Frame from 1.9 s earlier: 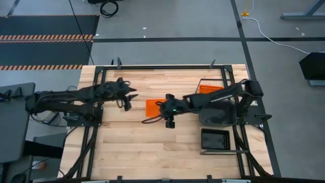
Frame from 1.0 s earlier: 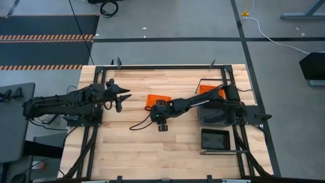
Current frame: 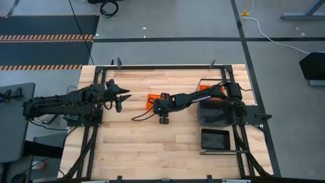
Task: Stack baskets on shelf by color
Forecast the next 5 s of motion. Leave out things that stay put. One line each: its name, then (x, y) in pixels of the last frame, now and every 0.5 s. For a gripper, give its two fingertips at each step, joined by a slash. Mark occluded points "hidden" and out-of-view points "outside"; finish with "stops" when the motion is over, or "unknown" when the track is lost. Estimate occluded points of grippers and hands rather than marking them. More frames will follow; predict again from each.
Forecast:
orange plastic basket: (158, 103) (164, 97) (183, 88) (200, 86) (208, 90) (210, 91) stops
robot's left gripper: (130, 91)/(131, 95) (130, 91)/(131, 95) (130, 91)/(131, 95) (130, 91)/(131, 95) (130, 91)/(131, 95) (130, 91)/(131, 95) (130, 91)/(131, 95) (130, 91)/(131, 95) (130, 91)/(131, 95) (130, 91)/(131, 95) (135, 95)/(135, 100)
robot's right gripper: (159, 113)/(159, 108) (163, 107)/(163, 107) (182, 96)/(182, 96) (204, 92)/(204, 91) (212, 99)/(212, 99) (212, 99)/(212, 98) (214, 100)/(214, 99) (213, 98)/(214, 95) (210, 103)/(211, 98) (193, 96)/(194, 92) (170, 106)/(170, 101)

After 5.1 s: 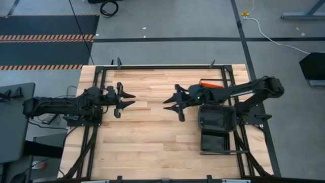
robot's left gripper: (136, 96)/(135, 101) (135, 99)/(135, 101) (131, 104)/(131, 104) (129, 103)/(129, 103) (129, 105)/(129, 105) stops
robot's right gripper: (165, 107)/(164, 103) (165, 100)/(165, 98) (180, 95)/(180, 95) (191, 94)/(191, 94) (194, 95)/(194, 95) (194, 97)/(194, 97) (196, 98)/(196, 98) (202, 99)/(202, 99) stops

